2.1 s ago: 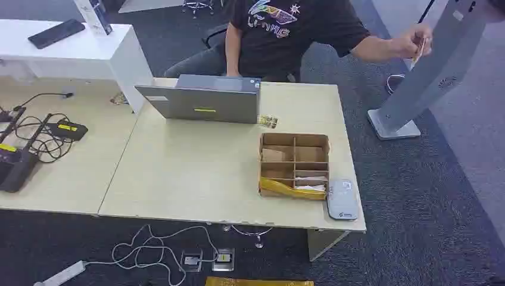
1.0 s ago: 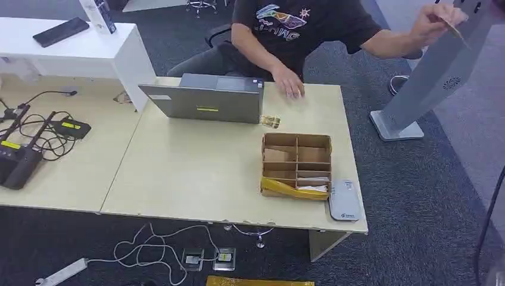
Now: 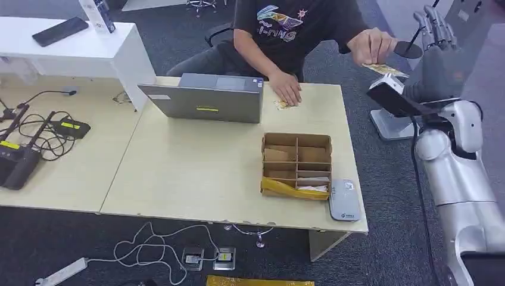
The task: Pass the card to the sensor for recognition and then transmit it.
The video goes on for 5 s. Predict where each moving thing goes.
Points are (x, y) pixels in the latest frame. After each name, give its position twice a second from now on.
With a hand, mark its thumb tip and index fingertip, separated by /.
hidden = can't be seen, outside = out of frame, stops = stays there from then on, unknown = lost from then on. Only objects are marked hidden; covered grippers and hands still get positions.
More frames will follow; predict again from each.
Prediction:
yellow patterned card: (386, 70) (386, 67) (386, 64) (387, 85) (384, 134) (372, 164) (363, 181) (356, 190) (354, 194) (351, 196) (349, 194)
yellow patterned card: (284, 104) (287, 98) (290, 92) (282, 96) (275, 47) (304, 165) hidden hidden hidden (307, 170) (307, 171)
human hand on the left: (301, 90)/(300, 102) (300, 87)/(299, 96) (300, 85)/(299, 90) (288, 87)/(288, 96) (275, 42)/(282, 40) (298, 162)/(305, 165) (312, 174)/(316, 179) (314, 181)/(312, 193) (312, 156)/(309, 166) (307, 126)/(302, 132) (301, 109)/(297, 117)
human hand on the right: (367, 62)/(374, 63) (340, 67)/(347, 68) (312, 72)/(320, 72) (309, 130)/(332, 138) (309, 136)/(331, 151) (308, 138)/(328, 157) (306, 138)/(324, 157) (306, 138)/(324, 158) (307, 136)/(324, 157) (310, 131)/(326, 154) (310, 131)/(326, 156)
five-fingered robot hand: (396, 78)/(417, 14) (393, 70)/(406, 32) (390, 62)/(394, 49) (389, 84)/(392, 73) (387, 135)/(383, 126) (376, 164)/(372, 153) (365, 181)/(362, 170) (357, 192)/(353, 183) (355, 195)/(350, 188) (354, 197)/(348, 190) (352, 195)/(345, 188)

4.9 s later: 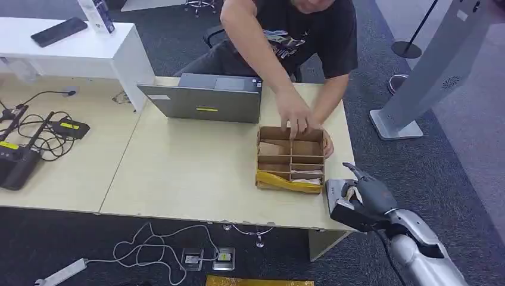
yellow patterned card: (350, 194) (348, 192) (386, 132) (392, 86) (369, 71) (326, 90) (299, 113) stops
human hand on the left: (307, 126)/(301, 133) (276, 38)/(278, 55) (247, 64)/(244, 73) (236, 75)/(232, 80) (235, 74)/(232, 80) outside outside outside outside outside (210, 74)/(203, 80)
human hand on the right: (310, 131)/(325, 156) (311, 130)/(327, 156) (335, 113)/(342, 132) (360, 85)/(371, 86) (357, 71)/(373, 66) (324, 86)/(332, 88) (302, 105)/(307, 109) (298, 104)/(303, 108) (299, 105)/(303, 110) (305, 109)/(307, 115) (310, 112)/(311, 120)
five-fingered robot hand: (352, 195)/(346, 189) (350, 193)/(345, 186) (388, 132)/(383, 124) (394, 87)/(391, 76) (373, 72)/(368, 61) (348, 85)/(357, 50) (325, 106)/(342, 57) (315, 147)/(321, 92) (309, 178)/(311, 126) (309, 183)/(309, 133) (309, 187)/(306, 140)

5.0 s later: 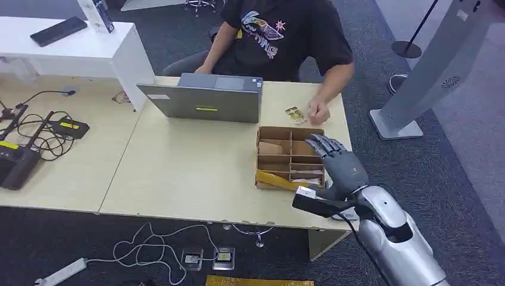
yellow patterned card: (307, 171) (307, 171) (307, 171) (307, 172) (307, 174) (307, 174) (309, 153) (315, 99) (312, 91) (322, 94) (323, 119)
human hand on the right: (310, 112)/(311, 120) (307, 114)/(307, 120) (305, 115)/(305, 120) (304, 115)/(303, 121) (302, 116)/(301, 121) (302, 116)/(300, 120) (302, 108)/(301, 116) (303, 83)/(306, 102) (305, 80)/(310, 93) (319, 89)/(324, 99) (329, 111)/(328, 120)
five-fingered robot hand: (309, 187)/(306, 140) (305, 189)/(301, 144) (302, 189)/(297, 146) (301, 186)/(297, 148) (303, 182)/(301, 167) (304, 179)/(303, 169) (310, 155)/(307, 146) (323, 96)/(317, 90) (316, 90)/(312, 77) (317, 109)/(320, 70) (401, 107)/(421, 53)

